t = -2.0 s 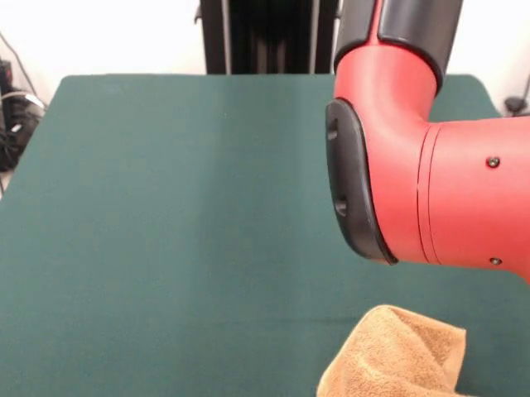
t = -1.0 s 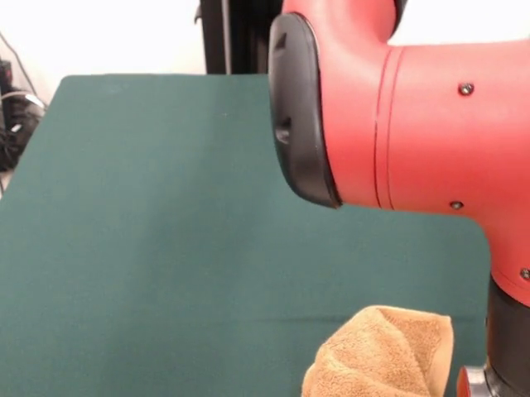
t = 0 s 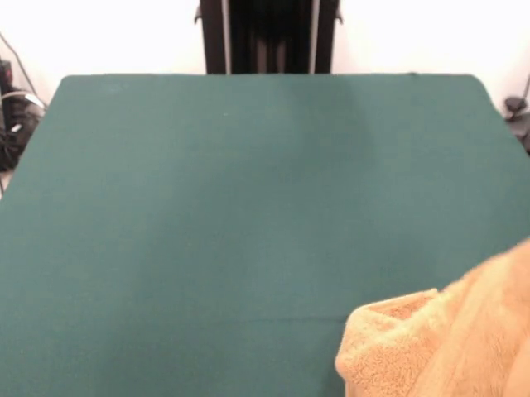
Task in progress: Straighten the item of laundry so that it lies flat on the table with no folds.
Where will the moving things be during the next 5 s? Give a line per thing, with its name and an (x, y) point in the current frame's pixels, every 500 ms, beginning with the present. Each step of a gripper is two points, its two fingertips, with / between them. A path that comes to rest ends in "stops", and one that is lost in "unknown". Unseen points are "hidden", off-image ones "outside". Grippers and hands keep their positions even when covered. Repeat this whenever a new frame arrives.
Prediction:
orange towel: (460, 352) (386, 324) (239, 318) (237, 291) (359, 232) (426, 241) (404, 261) (370, 263) (261, 266) (157, 261) (155, 267)
gripper: outside (468, 248)/(468, 248) (246, 233)/(246, 233) (292, 184)/(292, 184) (432, 122)/(432, 122) (495, 83)/(495, 83) (451, 127)/(451, 127) (367, 159)/(367, 159) (210, 160)/(210, 160) (73, 159)/(73, 159) (76, 172)/(76, 172)

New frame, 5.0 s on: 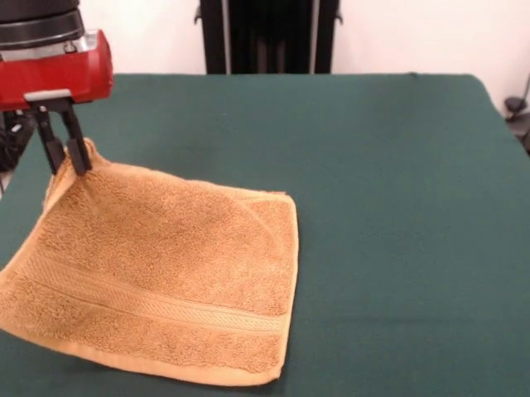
orange towel: (155, 267) (162, 270) (161, 270) (154, 272) (138, 277) stops
gripper: (82, 175)/(82, 175) (91, 180)/(91, 180) (89, 181)/(89, 181) (73, 182)/(73, 182) (56, 181)/(56, 181) (62, 177)/(62, 177) stops

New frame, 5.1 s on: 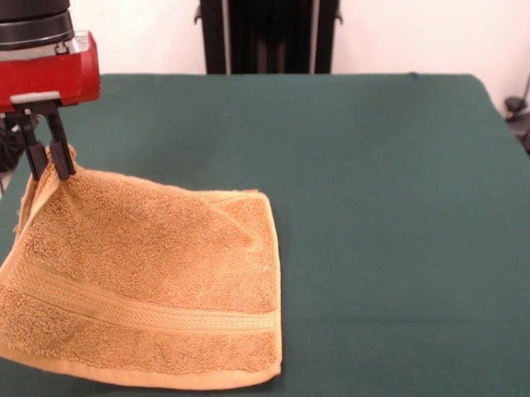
orange towel: (138, 275) (138, 275) (128, 291) stops
gripper: (59, 177)/(59, 177) (60, 177)/(60, 177) (82, 172)/(33, 179) (65, 170)/(13, 177) (57, 161)/(0, 168) (122, 211)/(45, 225) (298, 332)/(228, 350) (281, 382)/(224, 395) (210, 385)/(148, 395) (214, 331)/(146, 338) (307, 331)/(232, 334)

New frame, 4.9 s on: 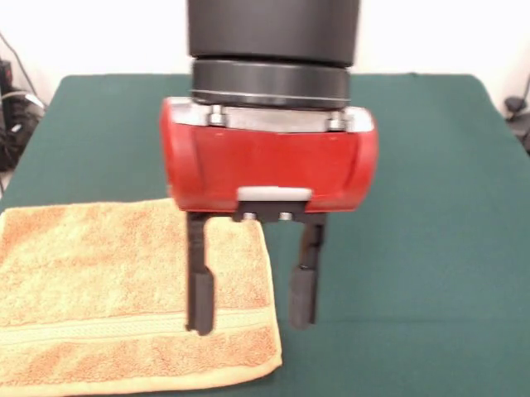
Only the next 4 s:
gripper: (296, 327)/(222, 330) (319, 343)/(245, 345) (256, 331)/(191, 331) (256, 312)/(200, 313) (330, 306)/(278, 309) (349, 323)/(293, 325) (274, 334)/(215, 332) (299, 333)/(241, 332) (340, 331)/(283, 331)

